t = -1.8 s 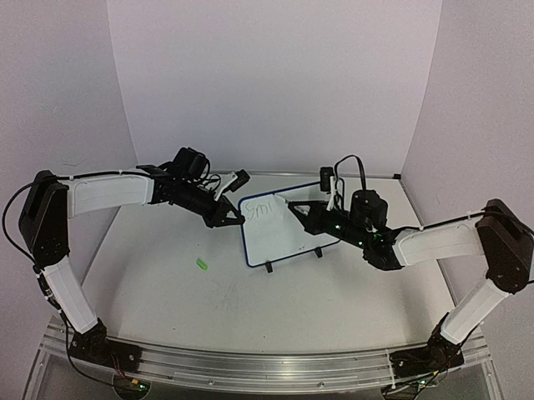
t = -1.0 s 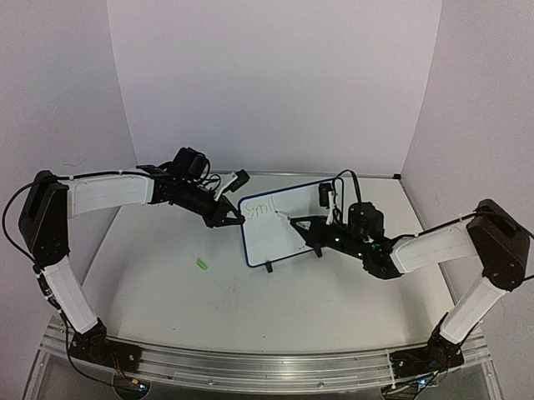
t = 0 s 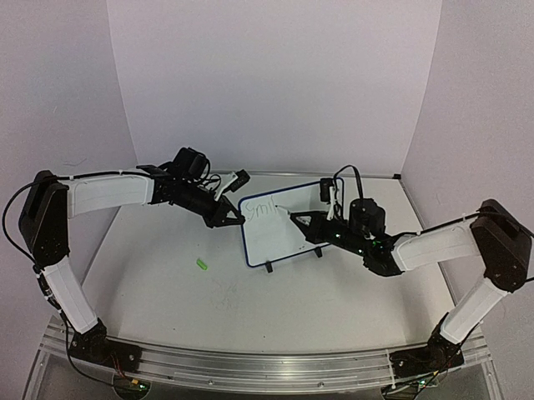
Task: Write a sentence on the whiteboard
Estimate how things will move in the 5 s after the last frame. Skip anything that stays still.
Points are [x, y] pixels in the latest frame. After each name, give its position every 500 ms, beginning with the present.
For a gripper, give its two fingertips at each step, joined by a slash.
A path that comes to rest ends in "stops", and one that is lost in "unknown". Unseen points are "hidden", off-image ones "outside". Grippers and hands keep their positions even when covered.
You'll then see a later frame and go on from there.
white marker pen: [291, 214] [294, 214] [294, 213] [292, 211] [291, 213] [292, 218] [294, 219] [297, 219] [302, 216] stops
right gripper: [292, 213]/[290, 217] [294, 213]/[293, 217] [295, 212]/[293, 217] [293, 210]/[290, 214] [292, 212]/[290, 216] [293, 217]/[290, 220] [295, 218]/[292, 221] [297, 219]/[295, 222] [303, 215]/[301, 219] stops

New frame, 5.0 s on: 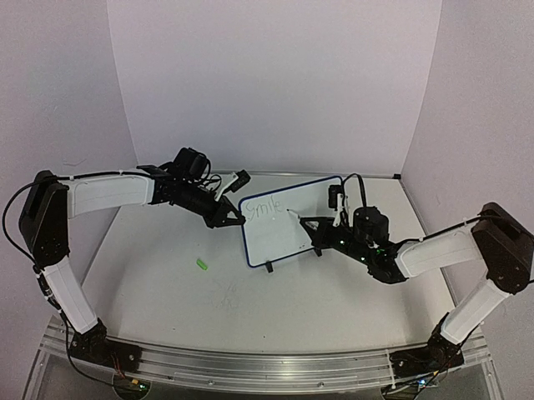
white marker pen: [301, 219] [304, 223] [306, 214] [305, 209] [303, 210] [304, 212] [305, 214] [303, 215] [304, 216] [312, 208] [310, 207]
right gripper: [302, 217]/[300, 222] [305, 222]/[302, 225] [307, 213]/[304, 217] [306, 208]/[304, 212] [304, 209]/[301, 213] [305, 211]/[303, 215] [305, 212]/[303, 216] [304, 213]/[302, 217] [305, 214]/[302, 218] [313, 207]/[310, 212] [311, 206]/[308, 211]

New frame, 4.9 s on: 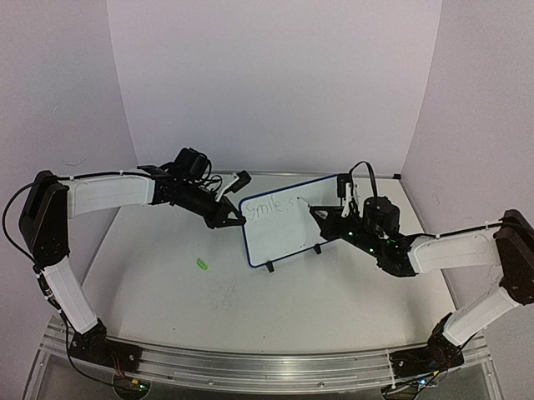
white marker pen: [310, 208] [306, 206] [308, 219] [312, 217] [308, 206] [308, 203] [307, 206] [308, 212] [316, 206] [311, 200] [312, 201]
right gripper: [311, 207]/[309, 211] [307, 205]/[305, 208] [309, 217]/[307, 221] [313, 216]/[310, 220] [308, 205]/[306, 210] [308, 203]/[306, 207] [308, 205]/[306, 209] [308, 210]/[306, 214] [317, 205]/[314, 210] [312, 199]/[310, 203] [313, 200]/[310, 203]

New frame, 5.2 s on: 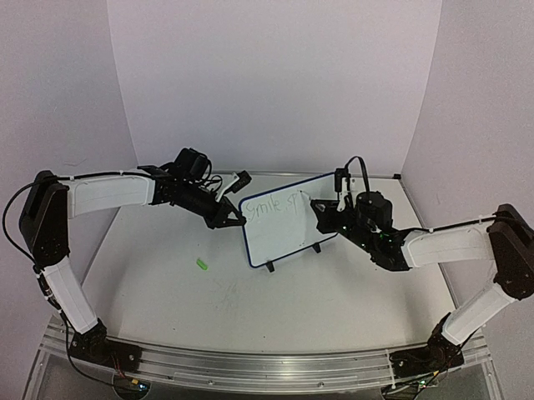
white marker pen: [312, 201] [314, 212] [314, 211] [313, 206] [314, 204] stops
right gripper: [313, 200]/[310, 203] [315, 210]/[312, 214] [315, 209]/[312, 213] [314, 205]/[311, 209] [315, 203]/[312, 208] stops

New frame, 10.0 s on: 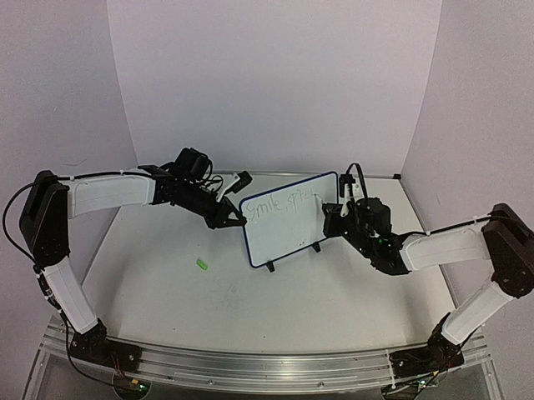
white marker pen: [324, 204] [334, 204] [340, 205] [339, 203] [332, 201] [329, 200] [329, 200] [330, 201] [330, 196] [330, 193] [330, 199]
right gripper: [324, 203]/[321, 208] [334, 203]/[331, 208] [341, 204]/[339, 208] [340, 202]/[337, 206] [333, 200]/[330, 203] [329, 199]/[327, 202] [329, 199]/[326, 202] [330, 200]/[327, 203] [330, 195]/[328, 199] [330, 191]/[327, 195] [330, 199]/[327, 203]

